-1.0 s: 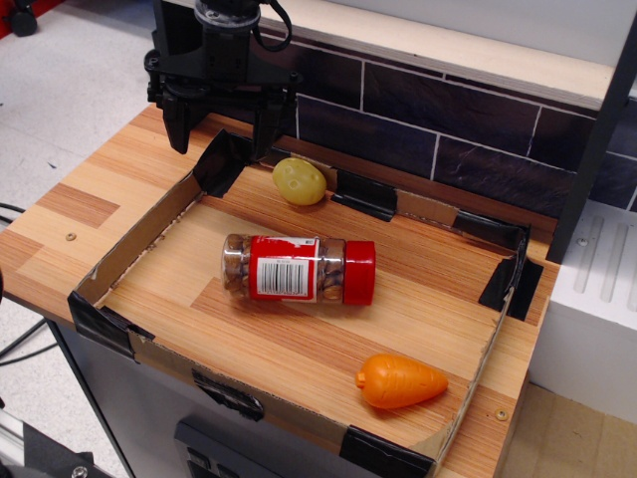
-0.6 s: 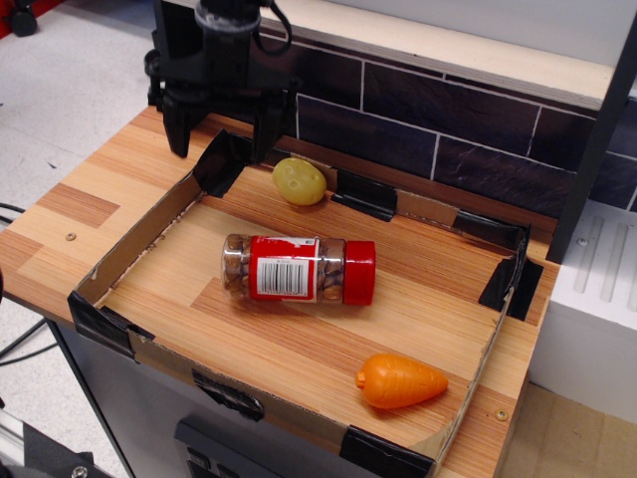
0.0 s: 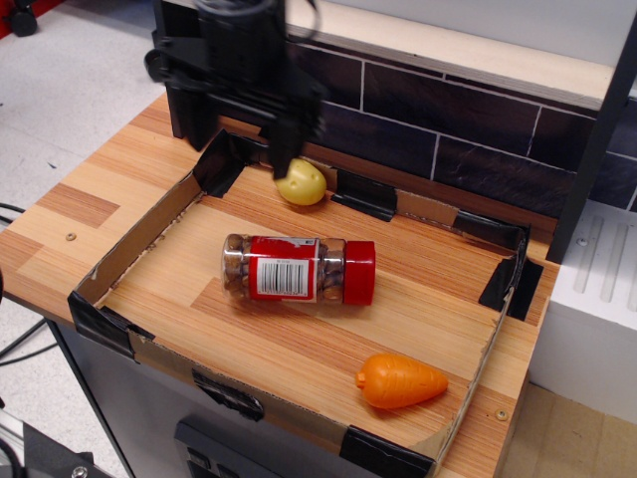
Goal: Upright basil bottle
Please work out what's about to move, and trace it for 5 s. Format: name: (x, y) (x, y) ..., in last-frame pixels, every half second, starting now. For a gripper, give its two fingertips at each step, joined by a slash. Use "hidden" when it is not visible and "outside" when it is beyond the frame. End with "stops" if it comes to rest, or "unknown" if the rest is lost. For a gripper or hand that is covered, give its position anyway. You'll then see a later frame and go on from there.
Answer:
clear bottle with red cap and label: (298, 270) (298, 270) (298, 270) (298, 270) (298, 270) (300, 278) (293, 273) (275, 254) (261, 227) (261, 220) (265, 202)
black robot gripper: (199, 147)/(280, 176) (262, 166)/(312, 218) (299, 187)/(336, 245) (336, 209)/(361, 272) (345, 233)/(366, 295) (348, 246)/(369, 310) (342, 236)/(363, 298) (316, 206)/(339, 266) (279, 174)/(305, 230) (270, 165)/(300, 219) (257, 144)/(289, 196)

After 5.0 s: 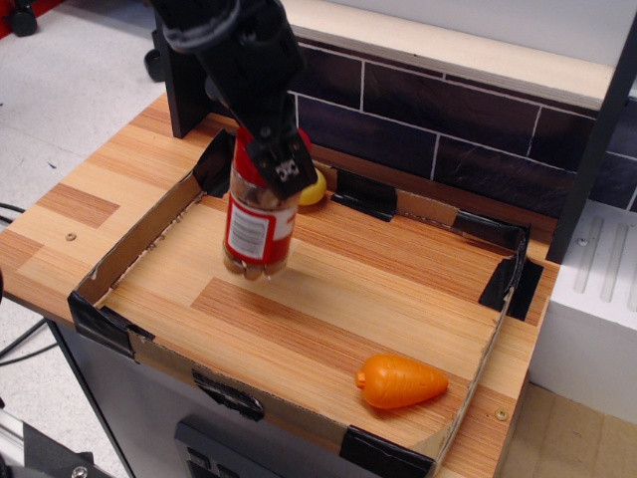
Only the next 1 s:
clear bottle with red cap and label: (265, 202) (267, 221) (248, 223)
black robot gripper: (257, 144)/(289, 196) (261, 169)/(293, 219) (241, 179)/(274, 231)

